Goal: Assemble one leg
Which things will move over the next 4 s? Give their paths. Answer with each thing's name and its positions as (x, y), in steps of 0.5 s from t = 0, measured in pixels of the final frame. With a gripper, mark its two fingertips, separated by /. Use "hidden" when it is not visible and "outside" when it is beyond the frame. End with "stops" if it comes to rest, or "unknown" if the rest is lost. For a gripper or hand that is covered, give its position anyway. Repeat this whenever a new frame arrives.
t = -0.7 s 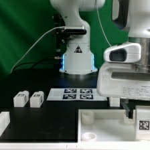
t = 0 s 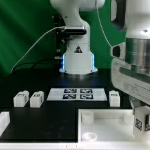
robot gripper: (137, 116)/(147, 124) (139, 116)/(149, 127) (138, 115)/(149, 128) (132, 116)/(149, 126) (130, 120)/(149, 122) (135, 119)/(149, 122) (137, 118)/(147, 125) (141, 118)/(143, 127) (141, 118)/(142, 127)

